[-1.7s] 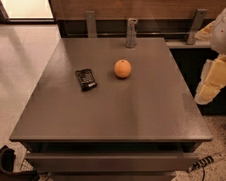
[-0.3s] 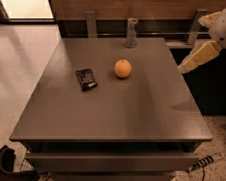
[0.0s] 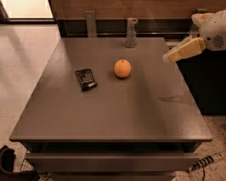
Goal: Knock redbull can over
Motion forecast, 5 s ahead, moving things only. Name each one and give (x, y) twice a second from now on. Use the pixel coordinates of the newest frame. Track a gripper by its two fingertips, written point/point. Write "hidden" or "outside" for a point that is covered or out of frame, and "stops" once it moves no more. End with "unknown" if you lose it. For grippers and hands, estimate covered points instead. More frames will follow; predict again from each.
robot gripper with yellow fingers: (165, 59)/(193, 17) (157, 48)/(192, 11) (153, 44)/(191, 10) (146, 39)/(178, 14) (141, 35)/(168, 16) (135, 33)/(161, 17) (127, 32)/(152, 17) (124, 33)/(149, 19) (122, 35)/(145, 22) (122, 33)/(133, 26) (123, 31)/(127, 27)

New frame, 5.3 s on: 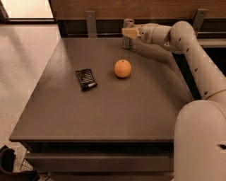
silver Red Bull can: (128, 34) (130, 32) (133, 31) (135, 30) (136, 31) (136, 34) (138, 37) (137, 42) (132, 48) (129, 50) (128, 51)
robot gripper with yellow fingers: (123, 31)/(126, 27) (125, 30)/(127, 26) (127, 29)/(129, 25) (128, 29)/(130, 24) (129, 30)/(131, 26) (129, 34)/(131, 28) (130, 38)/(132, 32) (129, 43)/(131, 37) (124, 51)/(126, 44) (120, 54)/(123, 47) (119, 55)/(122, 48)

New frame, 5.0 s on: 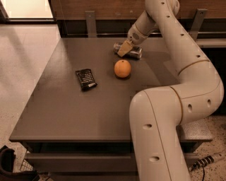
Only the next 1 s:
robot gripper with yellow fingers: (119, 55)/(122, 48) (118, 56)/(123, 46) (116, 59)/(127, 40)

